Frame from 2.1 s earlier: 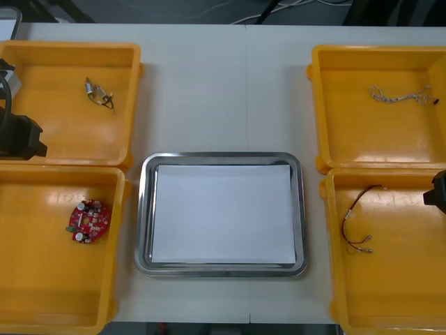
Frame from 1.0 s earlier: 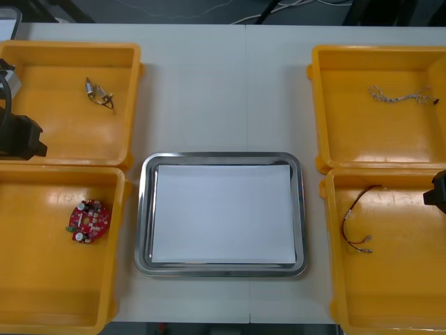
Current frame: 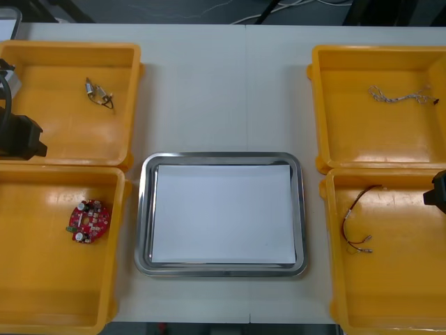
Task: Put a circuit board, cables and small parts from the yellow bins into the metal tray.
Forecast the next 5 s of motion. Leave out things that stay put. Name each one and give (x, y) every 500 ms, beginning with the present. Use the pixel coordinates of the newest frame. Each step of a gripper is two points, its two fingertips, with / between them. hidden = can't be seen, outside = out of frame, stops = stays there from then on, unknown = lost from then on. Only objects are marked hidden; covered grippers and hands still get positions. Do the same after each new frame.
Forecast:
robot's left gripper: (44, 152)/(17, 152) (44, 152)/(17, 152) (44, 152)/(17, 152) (44, 152)/(17, 152) (46, 158)/(19, 158) (47, 165)/(21, 165) (44, 164)/(19, 166) (33, 176)/(7, 177) (35, 185)/(10, 186) (37, 194)/(15, 183) (44, 204)/(34, 181)
robot's right gripper: (425, 201)/outside (425, 201)/outside (425, 201)/outside (425, 201)/outside (424, 201)/outside (398, 202)/(424, 201) (384, 214)/(406, 206) (377, 228)/(400, 222) (376, 243)/(399, 238) (358, 252)/(380, 245) (353, 252)/(375, 247)

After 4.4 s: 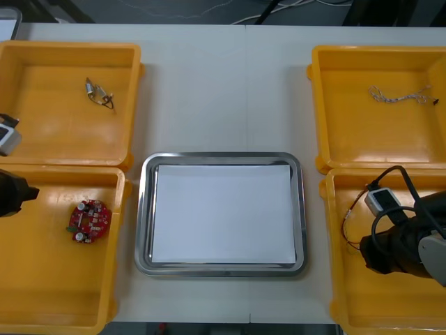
round red circuit board: (89, 221) (89, 221) (89, 221) (89, 221) (89, 221) (89, 221) (89, 221) (89, 221) (89, 221) (89, 219) (83, 214)
red, black and yellow wire harness: (355, 223) (355, 222) (354, 221) (355, 220) (365, 218) (392, 224) (408, 233) (414, 253) (403, 264) stops
robot's left gripper: (37, 193)/(14, 184) (41, 200)/(26, 181) (46, 216)/(40, 194) (56, 220)/(52, 198) (57, 224)/(52, 202) (60, 231)/(57, 210) (70, 234)/(67, 213) (69, 233)/(67, 219) (71, 236)/(69, 221) (72, 230)/(71, 228) (71, 229)/(71, 228)
robot's right gripper: (362, 252)/(385, 246) (354, 253)/(376, 247) (353, 253)/(374, 249) (361, 251)/(363, 250) (378, 244)/(379, 244) (420, 260)/(422, 260) (438, 267)/(440, 267) outside (441, 302)/outside (429, 261)/outside (404, 244)/(430, 251)

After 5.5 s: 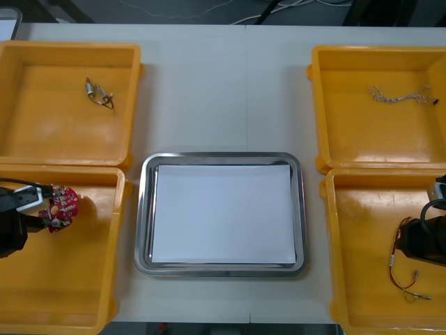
round red circuit board: (58, 209) (33, 205) (33, 186) (60, 170) (87, 158) (113, 160) (134, 175) (149, 192) (162, 205) (174, 215) (180, 221)
red, black and yellow wire harness: (403, 264) (403, 264) (403, 264) (403, 264) (403, 264) (401, 262) (403, 256) (409, 236) (413, 213) (408, 203) (409, 186)
robot's left gripper: (42, 226)/(42, 225) (13, 224)/(13, 222) (18, 207)/(17, 206) (57, 185)/(56, 184) (86, 179)/(85, 178) (113, 182)/(111, 181) (124, 197)/(122, 196) (147, 212)/(145, 211) (157, 229)/(155, 228) (169, 240)/(168, 239) (174, 244)/(172, 243)
robot's right gripper: (398, 246)/(424, 253) (387, 247)/(412, 254) (382, 252)/(407, 260) (377, 254)/(401, 262) (382, 257)/(390, 260) (385, 258)/(386, 258) (387, 259)/(387, 259) (405, 241)/(406, 241) (404, 219)/(405, 219) (409, 210)/(409, 210) (410, 197)/(411, 197)

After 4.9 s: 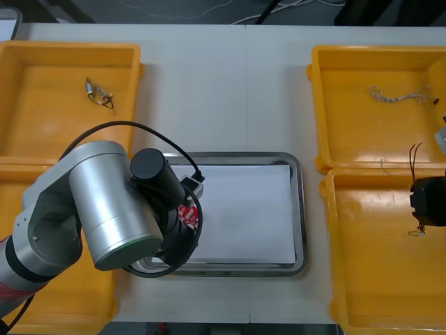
round red circuit board: (179, 220) (183, 226) (184, 230) (178, 234) (174, 237) stops
red, black and yellow wire harness: (413, 191) (397, 170) (380, 179) (382, 178) (385, 176) (387, 174) (386, 174) (383, 174) (380, 176) (371, 180) (338, 189)
robot's left gripper: (174, 243)/(173, 242) (177, 248)/(176, 247) (179, 251)/(177, 251) (172, 256)/(171, 255) (174, 259)/(168, 255) (181, 261)/(163, 250) (179, 234)/(158, 224) (169, 186)/(147, 180) (119, 155)/(95, 153) (90, 129)/(66, 132) (59, 111)/(33, 111)
robot's right gripper: (412, 202)/(412, 202) (395, 184)/(396, 184) (382, 192)/(382, 192) (383, 191)/(383, 191) (385, 189)/(386, 189) (387, 188)/(388, 188) (387, 187)/(387, 187) (385, 188)/(385, 188) (381, 190)/(382, 190) (374, 194)/(374, 194) (343, 200)/(343, 200)

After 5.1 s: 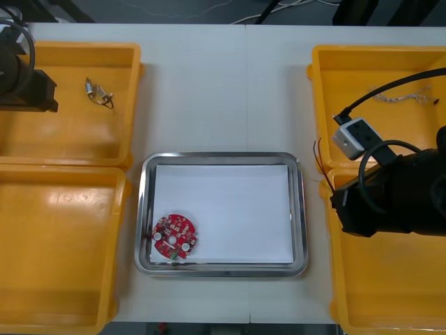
red, black and yellow wire harness: (331, 191) (291, 218) (270, 228) (245, 235) stops
robot's left gripper: (56, 109)/(30, 108) (56, 93)/(31, 94) (80, 78)/(58, 81) (89, 73)/(67, 76) (83, 71)/(62, 73) (85, 70)/(64, 73) (96, 79)/(76, 81) (101, 81)/(82, 83) (101, 81)/(81, 83) (99, 80)/(79, 81) (98, 85)/(78, 86)
robot's right gripper: (333, 202)/(334, 202) (297, 229)/(297, 228) (284, 238)/(285, 238) (255, 246)/(255, 245) (245, 250)/(245, 250) (243, 241)/(244, 240) (235, 248)/(240, 225) (246, 223)/(256, 201) (280, 174)/(296, 156) (334, 148)/(356, 139) (389, 135)/(415, 134)

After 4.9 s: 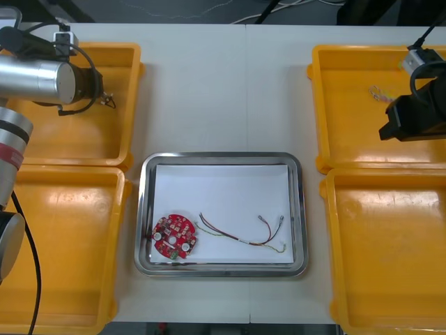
robot's left gripper: (98, 85)/(79, 86) (93, 85)/(79, 85) (82, 87)/(82, 87) (84, 87)/(79, 88) (91, 87)/(73, 88) (90, 88)/(73, 90) (89, 89)/(74, 90) (89, 89)/(74, 90) (91, 95)/(79, 96) (88, 96)/(82, 96) (92, 98)/(87, 98)
robot's right gripper: (380, 137)/(406, 136) (410, 130)/(437, 132) (409, 105)/(434, 110) (411, 81)/(436, 85) (410, 58)/(435, 62) (396, 68)/(418, 73) (373, 89)/(392, 94) (365, 91)/(384, 96) (365, 95)/(384, 100) (375, 100)/(376, 100) (372, 99)/(372, 99)

